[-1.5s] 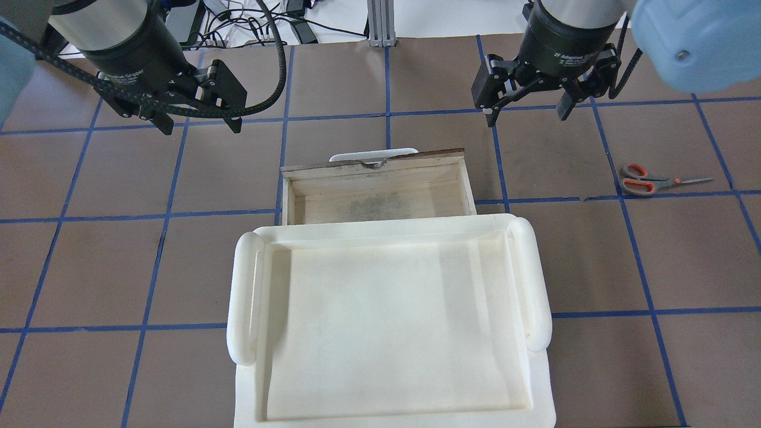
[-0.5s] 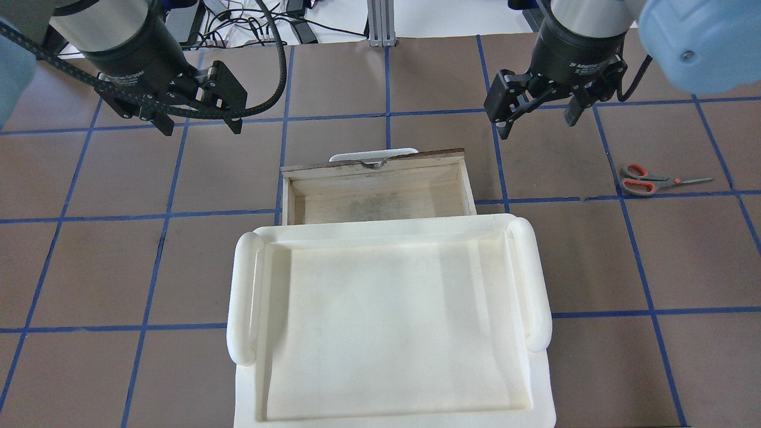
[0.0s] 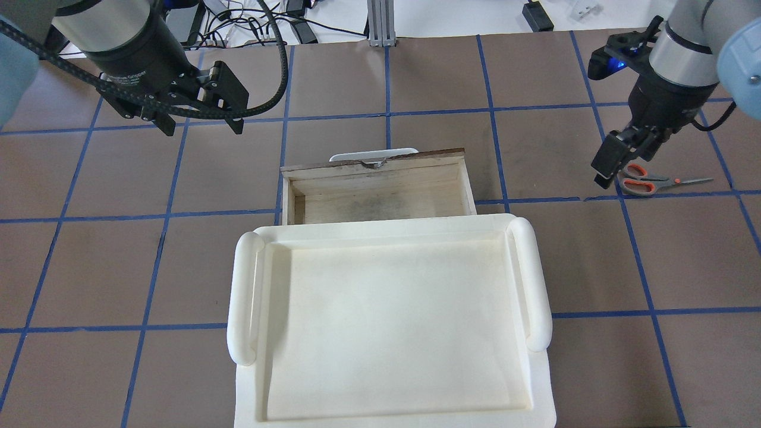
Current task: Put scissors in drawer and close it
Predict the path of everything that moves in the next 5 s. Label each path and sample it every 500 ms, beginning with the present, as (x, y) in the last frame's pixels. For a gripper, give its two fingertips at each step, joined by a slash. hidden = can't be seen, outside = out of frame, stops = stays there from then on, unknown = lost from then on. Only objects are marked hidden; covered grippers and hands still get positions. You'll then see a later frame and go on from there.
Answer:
right gripper: (602, 185)/(642, 159) (639, 200)/(669, 180) (677, 215)/(696, 200) (691, 219)/(705, 204) (685, 214)/(698, 194) (678, 210)/(689, 185) (670, 208)/(679, 178) (668, 204)/(675, 176) (669, 199)/(675, 177) (667, 194)/(672, 178) (665, 189)/(669, 179)

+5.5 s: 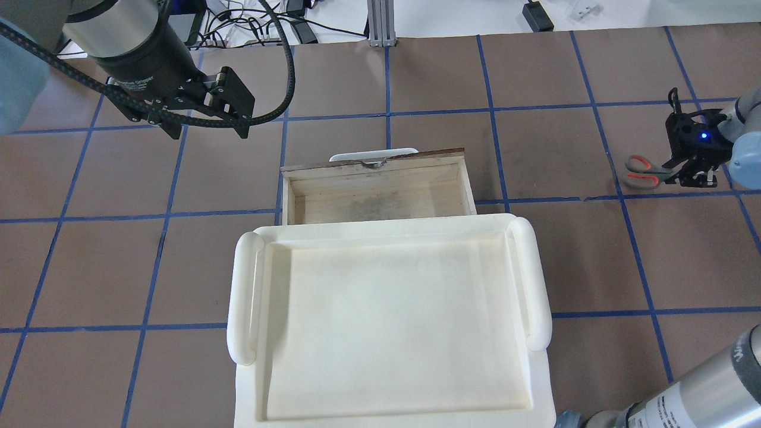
orange and grey scissors: (665, 174) (648, 153) (605, 130) (517, 134) (449, 161) (394, 184) (364, 200) (365, 210) (370, 216) stops
right gripper: (666, 180)/(669, 171) (651, 158)/(653, 149) (612, 136)/(612, 124) (524, 141)/(524, 130) (458, 169)/(458, 157) (405, 193)/(404, 180) (375, 210)/(374, 197) (376, 217)/(375, 205) (380, 221)/(378, 210) (382, 225)/(378, 212) (385, 222)/(379, 203)

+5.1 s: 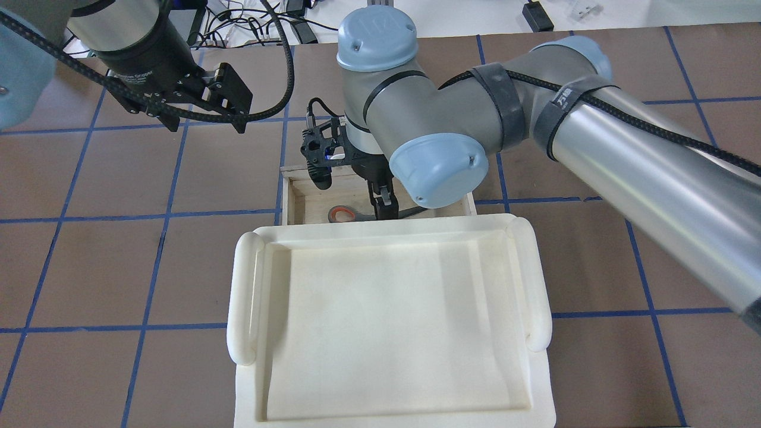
wooden drawer with white handle: (377, 197) (377, 197) (377, 197) (377, 197) (377, 197) (377, 197) (377, 198) (376, 202) (376, 206) (376, 211) (378, 218)
left gripper: (174, 130)/(241, 132) (221, 113)/(283, 115) (268, 96)/(325, 97) (302, 97)/(354, 99) (318, 121)/(366, 121) (315, 140)/(363, 142) (313, 149)/(362, 151) (308, 155)/(358, 156) (304, 162)/(355, 160) (300, 168)/(352, 166) (299, 176)/(350, 173)
right gripper: (385, 221)/(379, 202) (432, 190)/(442, 165) (479, 159)/(505, 129) (516, 144)/(570, 115) (522, 146)/(590, 131) (513, 153)/(584, 144) stops

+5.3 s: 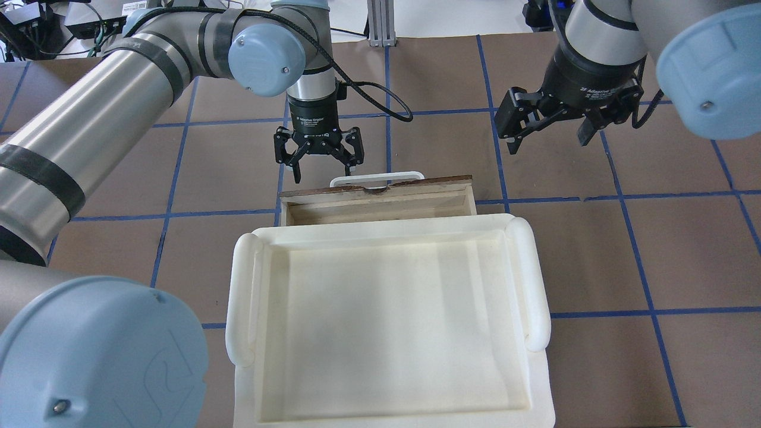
wooden drawer with white handle: (379, 222) (380, 224) (380, 226) (380, 227) (380, 227) (381, 229) (381, 235) (382, 241) (382, 244) (382, 247) (383, 250)
left gripper: (297, 182)/(348, 178) (308, 170)/(359, 168) (319, 159)/(370, 158) (332, 160)/(383, 161) (339, 172)/(392, 175) (340, 183)/(393, 185) (340, 189)/(393, 192) (338, 198)/(392, 201) (335, 204)/(391, 207) (334, 209)/(390, 212) (330, 214)/(387, 217)

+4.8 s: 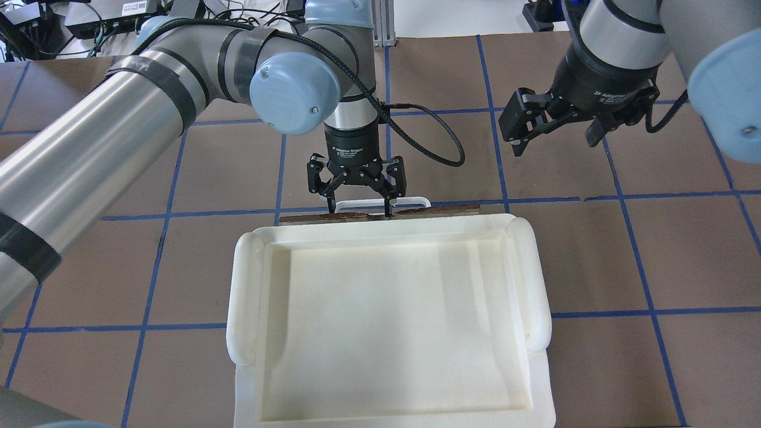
wooden drawer with white handle: (383, 248) (382, 252) (382, 256) (382, 262) (382, 265) stops
left gripper: (332, 213)/(388, 216) (328, 217)/(385, 219) (325, 220)/(383, 221) (321, 224)/(381, 223) (316, 226)/(376, 225) (313, 227)/(373, 226) (319, 217)/(377, 219) (325, 203)/(380, 207) (324, 201)/(378, 207) (322, 212)/(376, 216) (320, 219)/(375, 222)

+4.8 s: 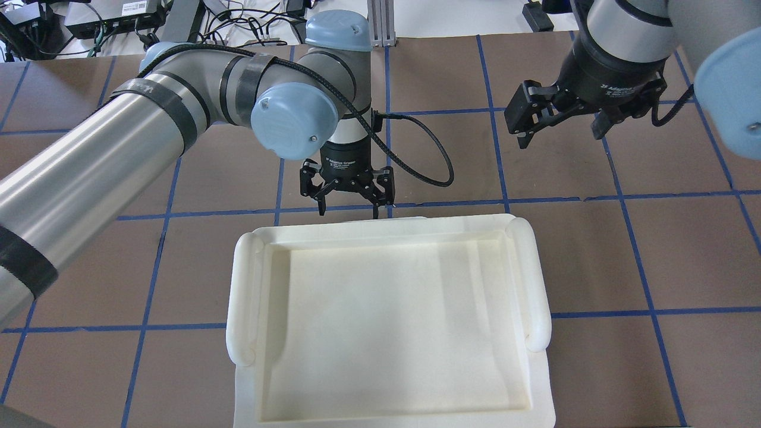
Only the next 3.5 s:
left gripper: (321, 215)/(376, 219) (318, 225)/(375, 226) (314, 210)/(369, 215) (262, 163)/(322, 164) (207, 136)/(274, 133) (172, 147)/(243, 142) (159, 156)/(233, 149) (157, 159)/(231, 152)

